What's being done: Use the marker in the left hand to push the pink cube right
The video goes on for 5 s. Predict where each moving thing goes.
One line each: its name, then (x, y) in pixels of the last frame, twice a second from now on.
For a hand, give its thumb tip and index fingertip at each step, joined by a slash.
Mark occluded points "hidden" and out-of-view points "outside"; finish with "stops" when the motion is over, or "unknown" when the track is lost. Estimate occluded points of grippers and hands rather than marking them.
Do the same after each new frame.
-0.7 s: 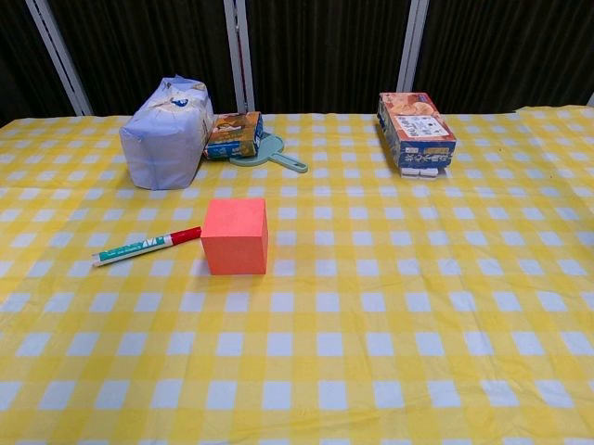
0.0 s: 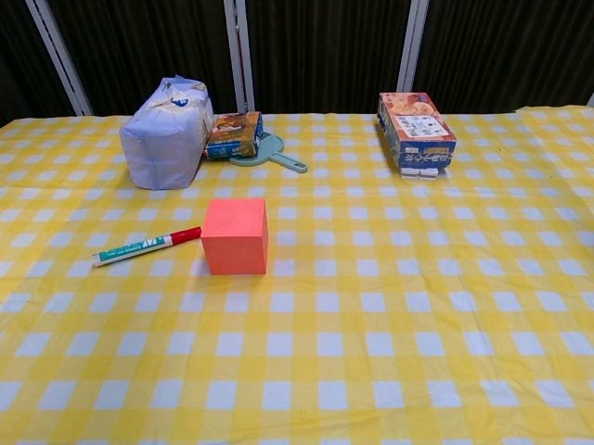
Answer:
marker with red cap: (147, 247) (147, 247) (147, 247) (147, 247) (147, 247) (146, 242) (125, 235) (118, 237) (175, 243) (226, 239) (236, 244)
pink cube: (236, 236) (236, 236) (236, 236) (236, 236) (236, 236) (236, 236) (236, 236) (236, 236) (259, 237) (307, 240) (320, 242)
left robot hand: outside (50, 223)/(63, 187) (90, 237)/(97, 210) (116, 245)/(119, 223) (127, 255)/(131, 233) (128, 253)/(131, 235) (106, 245)/(110, 231) (94, 244)/(100, 231) (152, 249)/(157, 236) (204, 246)/(209, 232) (214, 251)/(219, 237)

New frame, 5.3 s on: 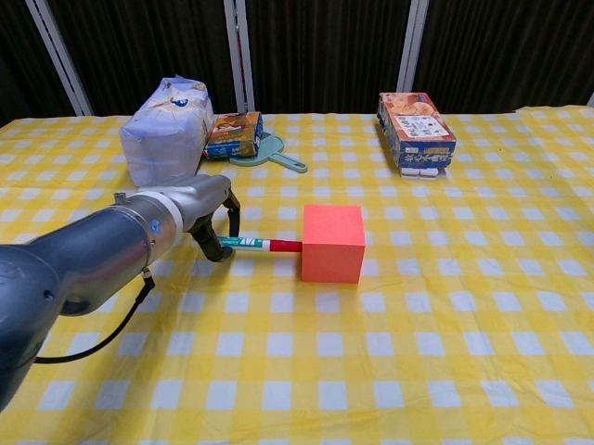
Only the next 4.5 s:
marker with red cap: (251, 244) (304, 249) (308, 252) (339, 255) (387, 261) (387, 260) (250, 200) (127, 225) (120, 238) (117, 243)
pink cube: (333, 244) (393, 252) (398, 253) (427, 256) (476, 264) (496, 268) stops
left robot hand: (229, 250)/(234, 237) (284, 258)/(289, 243) (286, 260)/(291, 245) (314, 262)/(319, 246) (360, 267)/(365, 251) (359, 266)/(366, 249) (229, 207)/(235, 193) (105, 233)/(112, 219) (78, 251)/(100, 195) outside

